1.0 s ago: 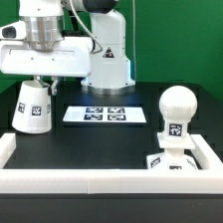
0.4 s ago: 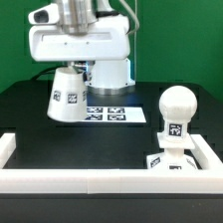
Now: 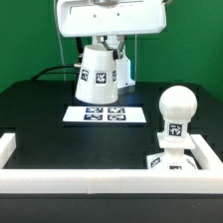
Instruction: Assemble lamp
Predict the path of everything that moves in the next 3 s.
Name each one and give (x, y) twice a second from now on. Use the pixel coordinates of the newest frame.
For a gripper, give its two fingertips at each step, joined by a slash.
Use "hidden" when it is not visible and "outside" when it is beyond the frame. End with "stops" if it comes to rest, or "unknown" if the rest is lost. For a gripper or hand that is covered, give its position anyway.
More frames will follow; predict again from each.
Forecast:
white lamp shade with markers: (98, 75) (103, 74) (138, 58) (148, 54) (171, 48) (173, 77) (175, 107)
gripper: (112, 59)/(114, 59) (112, 60)/(115, 60) (156, 38)/(158, 38) (167, 33)/(169, 32) (190, 24)/(193, 23) (200, 52)/(203, 52) (197, 72)/(200, 71)

